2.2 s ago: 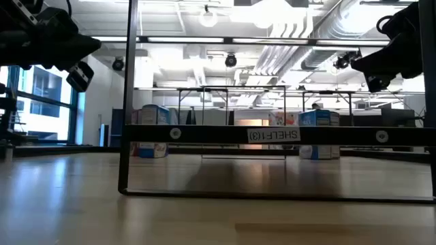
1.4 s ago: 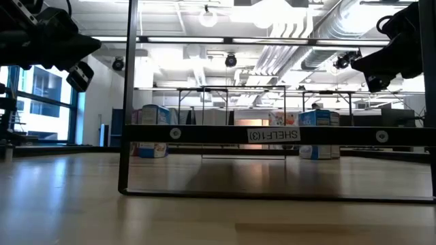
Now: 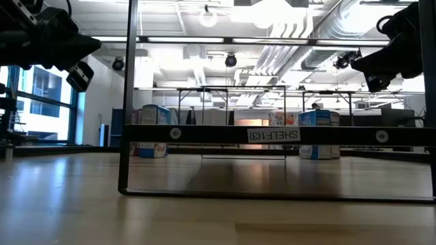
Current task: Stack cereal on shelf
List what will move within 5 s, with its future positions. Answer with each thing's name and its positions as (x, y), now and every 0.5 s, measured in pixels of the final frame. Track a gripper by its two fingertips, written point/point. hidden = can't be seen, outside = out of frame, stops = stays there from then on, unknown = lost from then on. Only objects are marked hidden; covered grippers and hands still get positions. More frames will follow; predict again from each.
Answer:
robot's left gripper: (99, 45)/(99, 45) (99, 45)/(99, 45) (94, 9)/(94, 9) (118, 31)/(118, 31) (123, 62)/(123, 62) (148, 60)/(148, 60) (153, 68)/(163, 59) (157, 62)/(167, 50) (127, 93)/(143, 87) (128, 94)/(145, 88) (126, 104)/(144, 99)

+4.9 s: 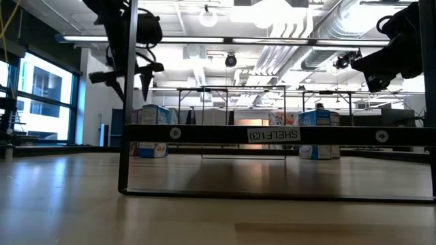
purple Raisin Bran cereal box: (137, 133) (137, 133) (137, 133) (137, 133) (137, 133) (137, 133) (137, 133) (137, 132) (138, 125) (140, 93) (148, 48)
robot's left gripper: (127, 105)/(145, 101) (130, 109)/(146, 104) (132, 111)/(148, 106) (131, 105)/(147, 99) (126, 108)/(143, 103) (131, 112)/(148, 107) (130, 120)/(148, 116) (128, 124)/(146, 121) (131, 123)/(141, 122) (123, 87)/(131, 85) (152, 34)/(157, 28)

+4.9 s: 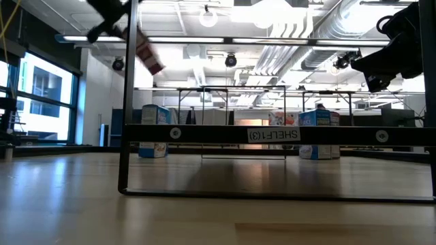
purple Raisin Bran cereal box: (141, 52) (178, 33) (209, 60) (213, 99) (215, 99) (221, 103) stops
robot's left gripper: (140, 45)/(147, 40) (176, 14)/(179, 4) (210, 52)/(214, 47) (216, 92)/(221, 90) (216, 91)/(224, 88) (222, 72)/(231, 67) (198, 68)/(199, 67) (198, 98)/(198, 98) (204, 98)/(204, 98) (206, 94)/(206, 94) (211, 86)/(211, 86)

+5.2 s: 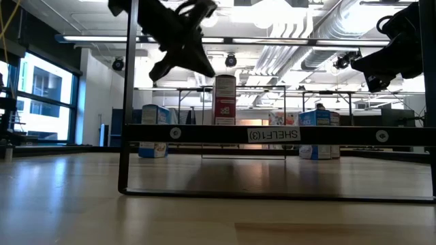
robot's left gripper: (214, 76)/(214, 76) (230, 82)/(230, 82) (234, 97)/(234, 97) (227, 102)/(227, 102) (218, 103)/(218, 103) (212, 88)/(212, 88) (189, 16)/(189, 16) (174, 18)/(174, 18) (170, 24)/(171, 23) (171, 31)/(172, 26) (171, 31)/(173, 24)
robot's right gripper: (353, 67)/(353, 67) (353, 68)/(353, 68) (353, 70)/(353, 70) (353, 70)/(353, 70) (353, 70)/(353, 70) (353, 70)/(353, 70) (352, 70)/(352, 70) (347, 4)/(347, 4) (336, 17)/(336, 18) (314, 79)/(330, 84) (315, 107)/(329, 111)

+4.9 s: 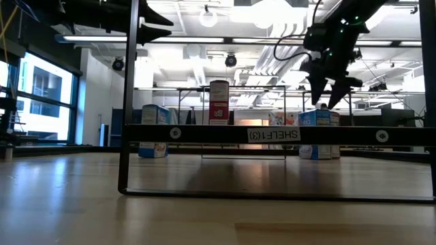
purple Raisin Bran cereal box: (326, 135) (326, 135) (330, 127) (333, 120) (329, 98) (296, 34) (273, 40) (259, 93) (258, 97) (256, 101) (255, 103)
robot's right gripper: (314, 105)/(330, 109) (319, 117)/(332, 118) (320, 126)/(332, 127) (324, 126)/(329, 126) (332, 91)/(335, 91) (299, 6)/(300, 12) (280, 29)/(276, 33) (259, 86)/(255, 87) (259, 87)/(253, 89) (262, 73)/(254, 76) (297, 60)/(296, 61)

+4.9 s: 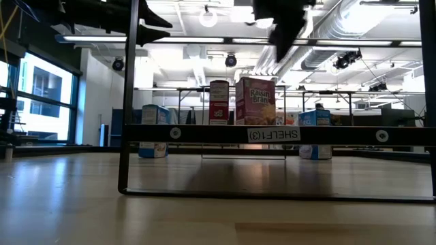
robot's left gripper: (170, 33)/(172, 26) (170, 33)/(172, 26) (170, 34)/(172, 27) (170, 36)/(172, 29) (170, 36)/(172, 29) (170, 36)/(172, 29) (168, 48)/(171, 41) (152, 87)/(164, 79) (150, 104)/(167, 98) (148, 111)/(166, 108) (160, 107)/(178, 101)
robot's right gripper: (285, 57)/(282, 61) (281, 78)/(282, 79) (275, 103)/(275, 103) (268, 107)/(268, 107) (265, 105)/(265, 105) (267, 103)/(267, 103) (284, 68)/(284, 68) (288, 71)/(288, 71) (291, 75)/(291, 75) stops

